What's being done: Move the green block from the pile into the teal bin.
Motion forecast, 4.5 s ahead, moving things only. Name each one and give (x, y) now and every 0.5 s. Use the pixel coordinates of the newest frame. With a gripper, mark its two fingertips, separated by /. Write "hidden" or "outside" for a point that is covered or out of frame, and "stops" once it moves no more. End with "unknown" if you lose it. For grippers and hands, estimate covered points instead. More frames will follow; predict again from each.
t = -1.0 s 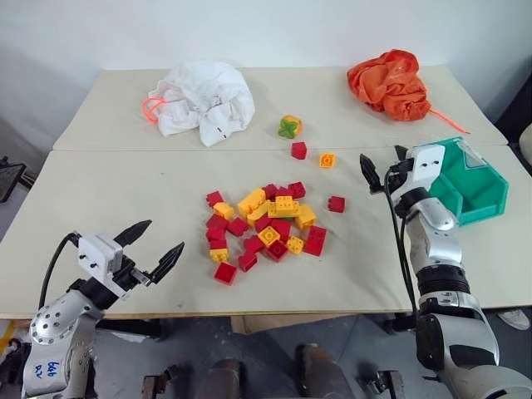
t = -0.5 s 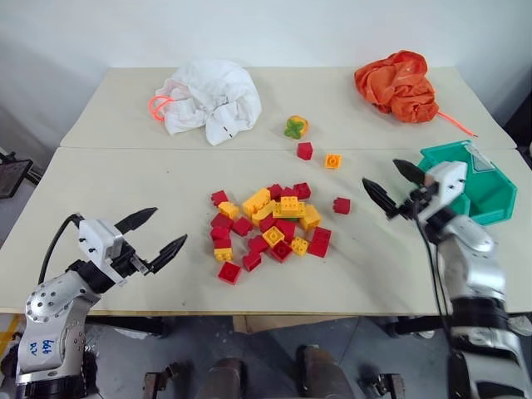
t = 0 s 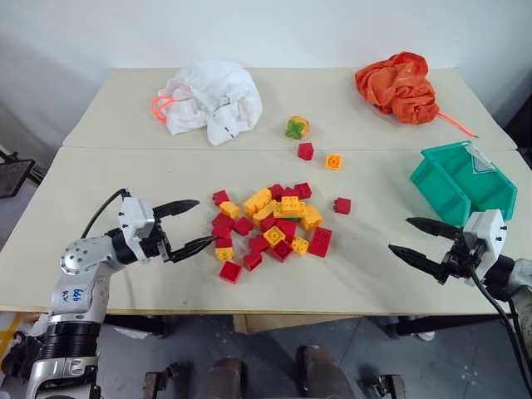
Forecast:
green block: (287, 215) (287, 215) hidden (283, 213) (287, 223) (288, 225) (288, 225) (318, 212) (375, 187) (432, 161)
yellow stepped block: (288, 208) (288, 208) (294, 199) (303, 156) (309, 158) stops
tall yellow block: (310, 217) (310, 217) hidden (305, 202) (311, 204) (312, 204) (308, 202) (295, 205) stops
long red block: (319, 241) (319, 241) (322, 244) (317, 242) (331, 246) (333, 247) (333, 249) (329, 251) (326, 254) (323, 256)
small yellow block: (274, 237) (274, 237) (274, 237) (274, 237) (271, 240) (270, 241) (270, 241) (262, 246) stops
small red block: (282, 251) (282, 251) (282, 251) (282, 251) (279, 258) (278, 259) (278, 259) (272, 267) (269, 269) (267, 271)
red rectangular block: (285, 230) (285, 230) (285, 230) (285, 230) (286, 240) (286, 242) (286, 242) (280, 251) (280, 255) (279, 259)
small red block: (258, 244) (258, 244) (258, 244) (258, 244) (254, 246) (254, 246) (254, 246) (246, 248) stops
left gripper: (199, 202)/(215, 238) (199, 194)/(216, 229) (181, 201)/(202, 231) (184, 196)/(206, 224) (192, 198)/(212, 229) (198, 208)/(211, 244) (202, 209)/(215, 246) (213, 201)/(227, 239) (231, 189)/(246, 227) (249, 176)/(265, 215)
right gripper: (388, 246)/(406, 219) (343, 240)/(344, 237) (278, 212)/(280, 209) (279, 200)/(281, 197) (344, 227)/(346, 221) (362, 240)/(376, 214) (310, 235)/(327, 206) (314, 223)/(334, 199) (364, 195)/(391, 178) (414, 167)/(448, 157)

